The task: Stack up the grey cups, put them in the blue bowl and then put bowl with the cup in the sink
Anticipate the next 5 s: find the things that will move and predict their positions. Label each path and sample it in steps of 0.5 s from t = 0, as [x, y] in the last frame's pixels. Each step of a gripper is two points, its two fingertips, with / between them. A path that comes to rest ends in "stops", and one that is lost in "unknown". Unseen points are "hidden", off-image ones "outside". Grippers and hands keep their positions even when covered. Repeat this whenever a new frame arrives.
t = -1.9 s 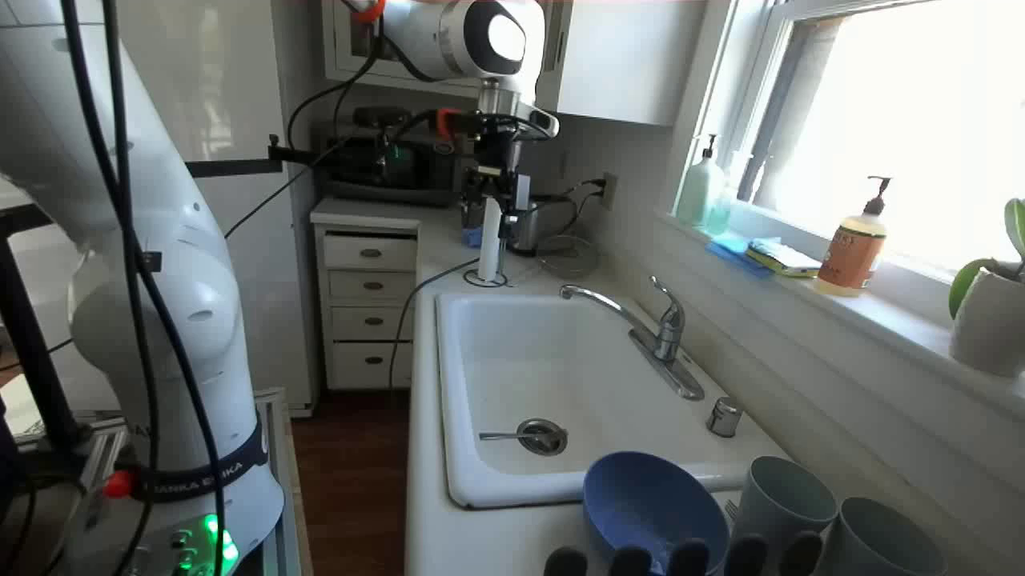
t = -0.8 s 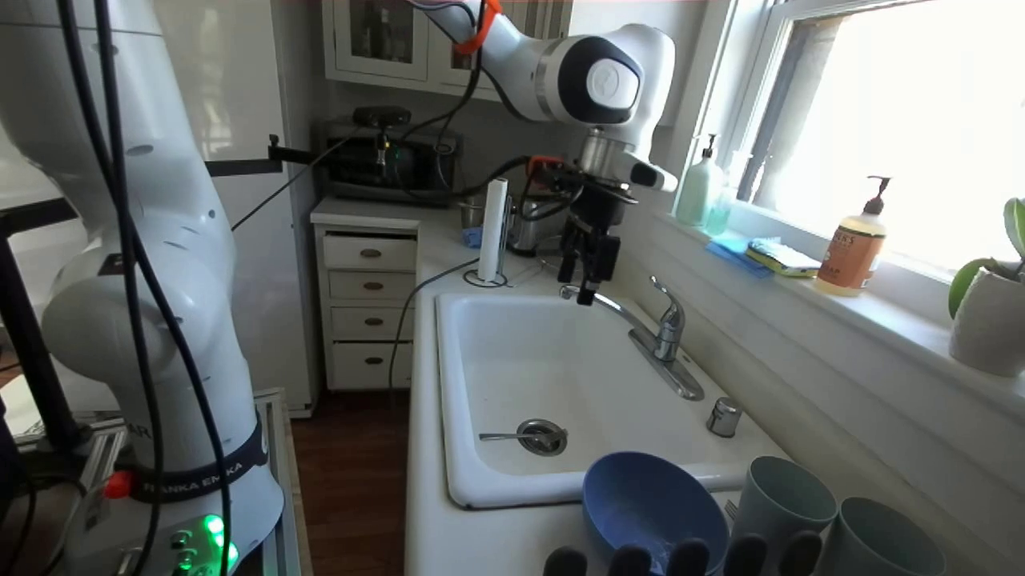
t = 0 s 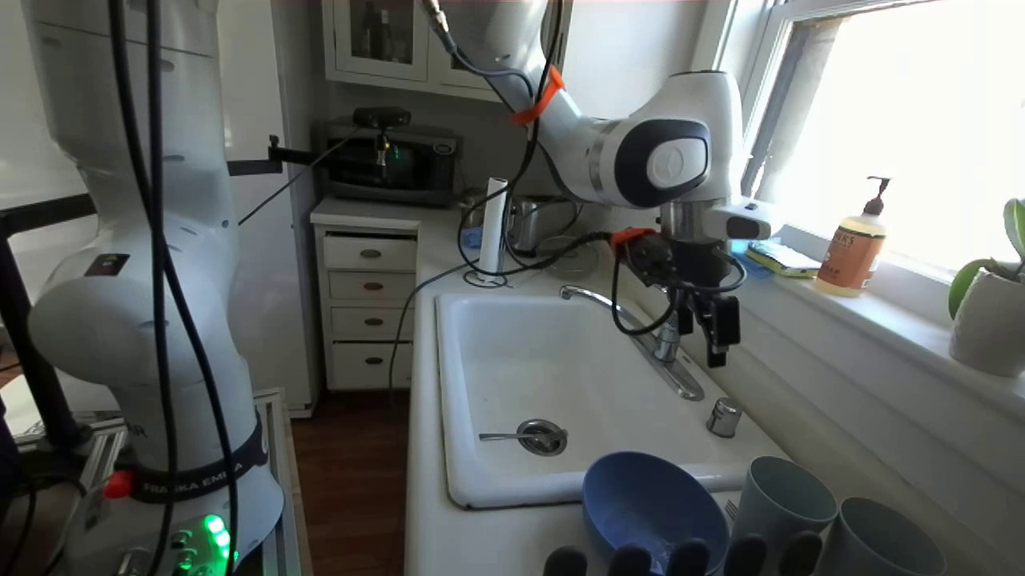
grey cup: [782, 507] [782, 507] [782, 507] [777, 506] [772, 505] [771, 493] [772, 474] [820, 410] [861, 381] [887, 404] [908, 441]
gripper: [715, 363]/[687, 334] [752, 437]/[733, 399] [761, 466]/[752, 424] [772, 471]/[762, 430] [770, 479]/[766, 457] [768, 466]/[767, 463] [771, 445]/[771, 443] [814, 380]/[813, 379] [868, 339]/[867, 337] [865, 350]/[864, 349] [906, 400]/[905, 398]

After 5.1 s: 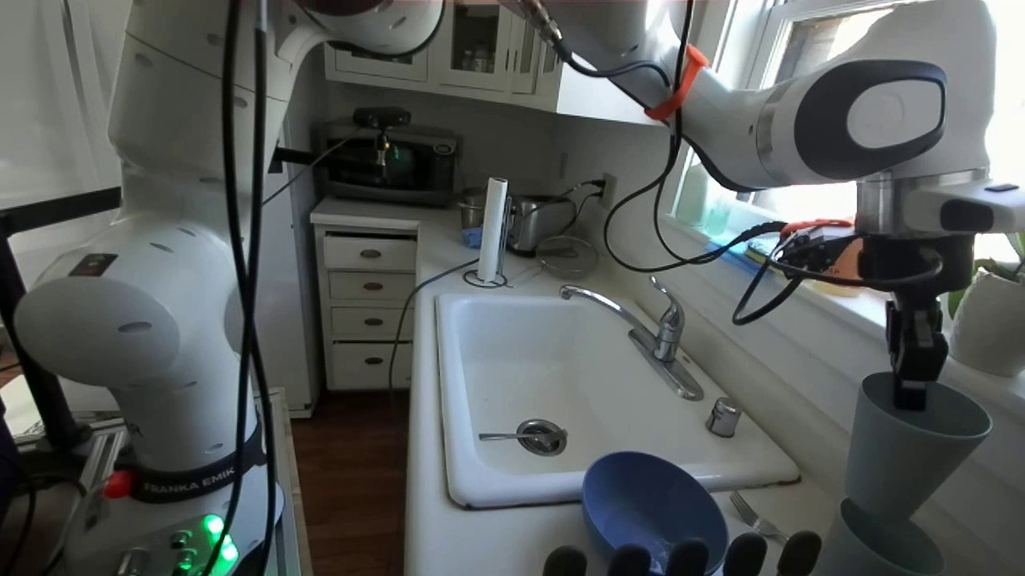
grey cup: [911, 446] [918, 473] [886, 496] [870, 517] [860, 542] [857, 539] [844, 517] [843, 450] [809, 428] [766, 416] [716, 412]
grey cup: [874, 550] [874, 550] [852, 546] [849, 546] [857, 550] [854, 547] [841, 525] [839, 458] [805, 436] [762, 424] [711, 420]
gripper: [911, 405]/[910, 403] [925, 436]/[924, 433] [890, 469]/[889, 467] [881, 495]/[881, 493] [886, 515]/[882, 496] [859, 524]/[855, 506] [835, 501]/[834, 499] [838, 427]/[836, 425] [780, 358]/[778, 356] [740, 371]/[737, 370] [712, 377]/[710, 376]

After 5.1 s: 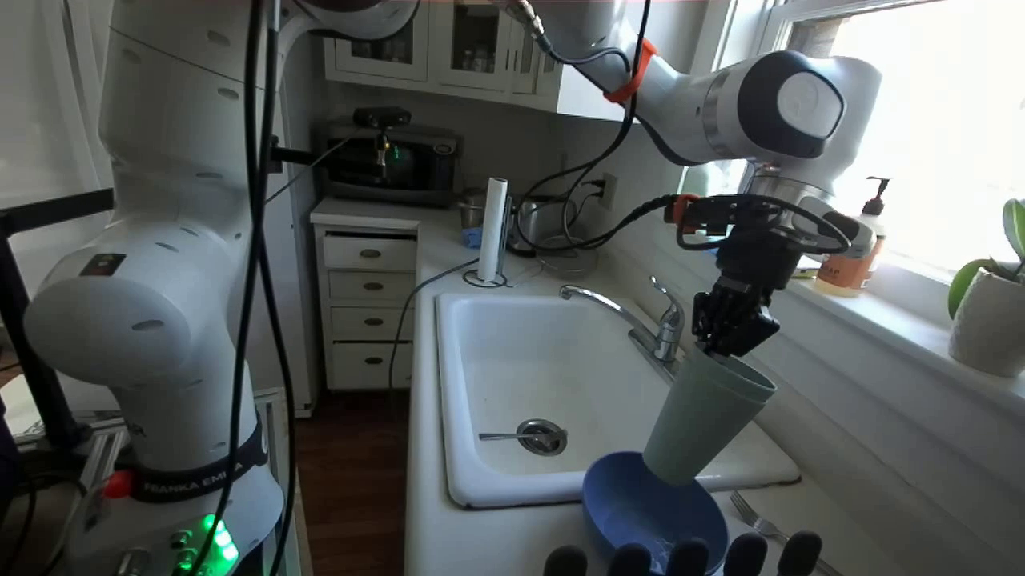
grey cup: [706, 414] [695, 446] [687, 471] [682, 484] stops
grey cup: [702, 422] [691, 454] [683, 479] [678, 492] stops
gripper: [704, 380]/[701, 378] [672, 404]/[670, 402] [677, 438]/[675, 435] [675, 450]/[673, 447] [678, 463]/[673, 451] [684, 426]/[672, 396] [647, 383]/[634, 353] [626, 404]/[612, 375] [599, 450]/[585, 417] [607, 470]/[593, 432] [621, 473]/[609, 443]

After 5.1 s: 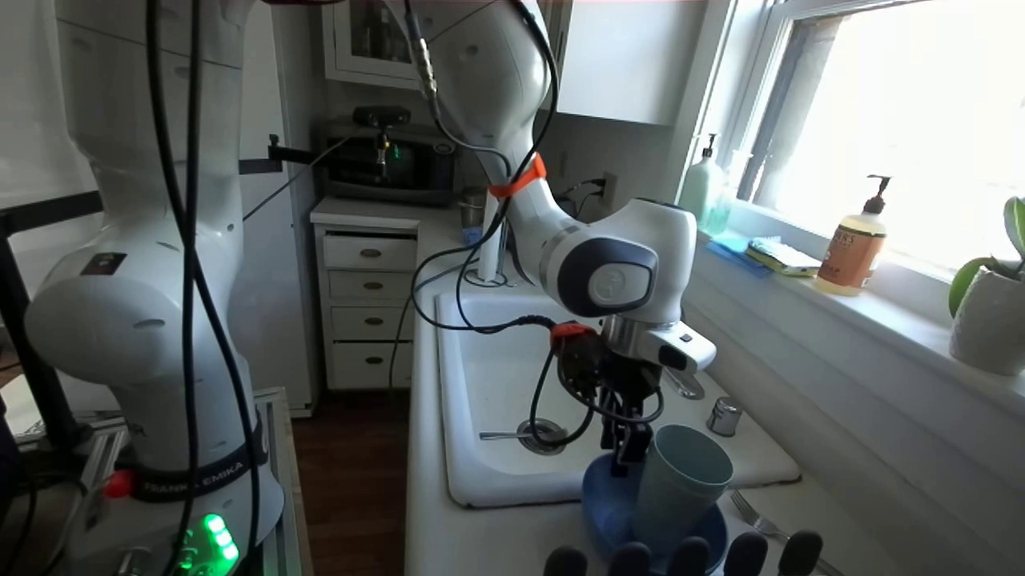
grey cup: [679, 488] [678, 495] [676, 501] [677, 496] [672, 466] [653, 426] [623, 391] [606, 383] [597, 392] [588, 416] [592, 426]
grey cup: [677, 494] [675, 501] [673, 508] [674, 502] [670, 472] [651, 432] [622, 396] [605, 388] [595, 397] [586, 421] [590, 431]
blue bowl: [653, 515] [647, 516] [641, 517] [643, 513] [642, 490] [627, 456] [603, 422] [587, 412] [578, 418] [569, 436] [573, 445]
gripper: [619, 474]/[608, 449] [615, 477]/[608, 461] [617, 473]/[616, 471] [618, 472]/[618, 470] [613, 454]/[611, 452] [594, 417]/[592, 416] [564, 387]/[562, 386] [559, 385]/[558, 384] [547, 394]/[546, 393] [538, 415]/[536, 414] [542, 428]/[540, 427]

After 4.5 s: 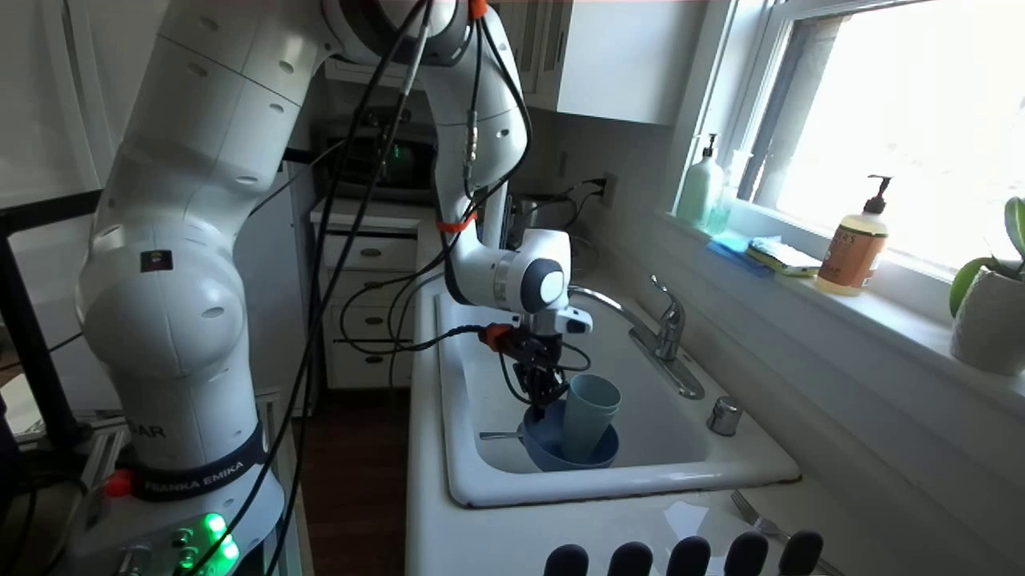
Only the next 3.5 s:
grey cup: [588, 418] [592, 427] [596, 436] [599, 445] stops
grey cup: [586, 422] [591, 431] [594, 441] [598, 450] stops
blue bowl: [569, 437] [573, 446] [577, 453] [580, 460] stops
gripper: [538, 416]/[537, 415] [542, 428]/[540, 427] [542, 435]/[540, 434] [549, 449]/[547, 448] [561, 454]/[549, 445] [571, 434]/[546, 415] [573, 407]/[547, 385] [582, 380]/[555, 359]

